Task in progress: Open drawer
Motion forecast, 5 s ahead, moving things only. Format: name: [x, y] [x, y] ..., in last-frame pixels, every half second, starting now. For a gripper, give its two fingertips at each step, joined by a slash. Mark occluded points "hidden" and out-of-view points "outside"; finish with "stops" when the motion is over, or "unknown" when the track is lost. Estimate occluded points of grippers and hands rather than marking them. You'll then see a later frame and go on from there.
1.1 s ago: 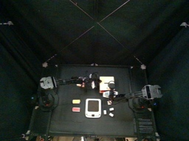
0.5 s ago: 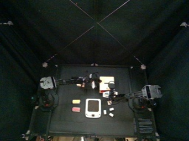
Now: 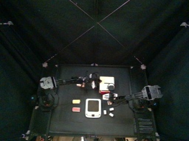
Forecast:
red-fronted wooden drawer: [106, 89] [106, 92] [107, 93] [107, 96] stops
robot's left gripper: [101, 80]/[102, 82] [101, 80]/[102, 82] [101, 80]/[102, 82] [101, 80]/[102, 83] [101, 80]/[102, 83] [101, 80]/[102, 82] [101, 80]/[101, 83] [98, 83]/[98, 86] [97, 86]/[97, 89] stops
robot's right gripper: [104, 96]/[107, 96] [104, 99]/[107, 98] [104, 101]/[108, 100] [106, 103]/[109, 102] [106, 103]/[109, 103] [104, 102]/[109, 101] [105, 103]/[110, 101] [107, 105]/[113, 104] stops

